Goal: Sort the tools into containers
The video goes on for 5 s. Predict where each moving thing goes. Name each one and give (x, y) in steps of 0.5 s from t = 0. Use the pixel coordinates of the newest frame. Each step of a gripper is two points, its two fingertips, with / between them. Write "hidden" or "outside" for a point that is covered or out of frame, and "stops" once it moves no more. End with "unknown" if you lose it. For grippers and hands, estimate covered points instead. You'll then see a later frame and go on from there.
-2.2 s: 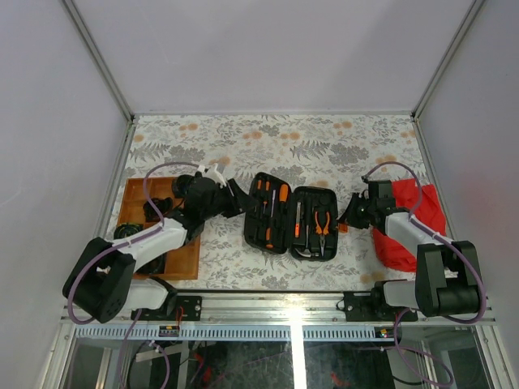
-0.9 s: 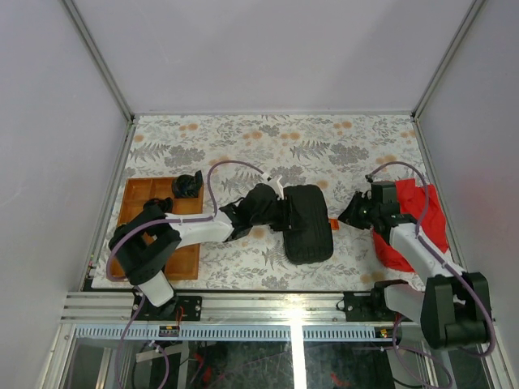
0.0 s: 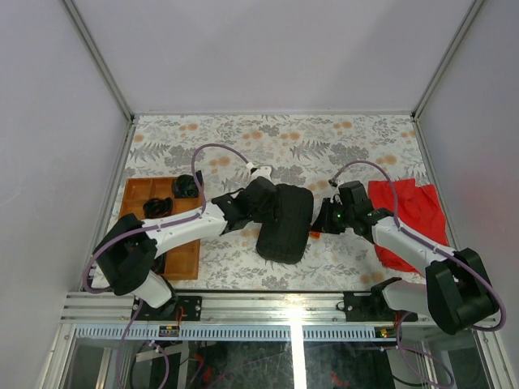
robot's left gripper: (268, 213)/(281, 213) (267, 210)/(280, 212) (258, 220)/(272, 222) (252, 219)/(267, 221) (267, 212)/(277, 214) (270, 215)/(271, 215) (276, 216)/(276, 216) stops
robot's right gripper: (312, 228)/(313, 228) (324, 229)/(329, 230) (308, 207)/(312, 208) (309, 208)/(317, 209) (327, 225)/(341, 230) (318, 224)/(337, 232) (313, 223)/(328, 233) (307, 225)/(317, 234) (309, 227)/(315, 234) (312, 224)/(318, 228) (309, 225)/(312, 227)

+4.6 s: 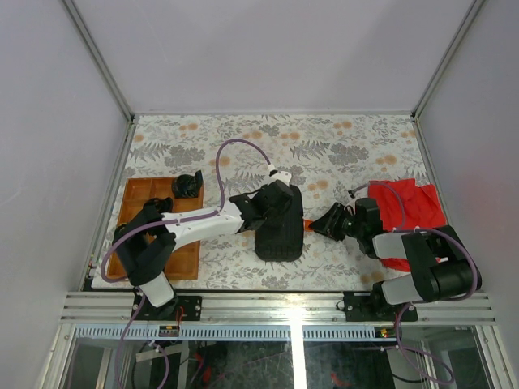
black tool case: (279, 223) (279, 223) (279, 222) (280, 222) (281, 221) (282, 221) (284, 221) (288, 221) stops
robot's left gripper: (279, 217)/(279, 217) (279, 217)/(279, 217) (279, 216)/(279, 216) (281, 215)/(281, 215) (281, 215)/(281, 215) (283, 215)/(283, 215) (284, 215)/(284, 215) (288, 215)/(288, 215) stops
robot's right gripper: (310, 225)/(314, 228) (309, 225)/(312, 227) (310, 223)/(311, 225) (306, 217)/(307, 218) (306, 213)/(307, 215) (306, 219)/(309, 222) (313, 219)/(315, 220) (319, 218)/(321, 218) (316, 217)/(318, 217) (310, 215)/(313, 215) (321, 212)/(323, 212)

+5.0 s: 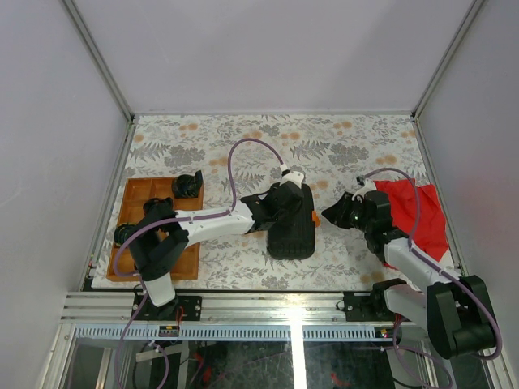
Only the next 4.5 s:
robot's left gripper: (291, 215)/(291, 215) (291, 215)/(291, 215) (291, 215)/(291, 215) (291, 215)/(291, 215) (292, 215)/(292, 215) (292, 215)/(292, 215) (293, 215)/(293, 215) (292, 215)/(292, 215) (261, 203)/(282, 207) (210, 210)/(238, 207)
robot's right gripper: (322, 212)/(324, 212) (324, 218)/(324, 218) (319, 220)/(320, 220) (318, 221)/(318, 221) (324, 220)/(324, 220) (321, 216)/(321, 217) (317, 221)/(318, 221) (321, 219)/(323, 219) (331, 197)/(347, 197) (343, 199)/(368, 197)

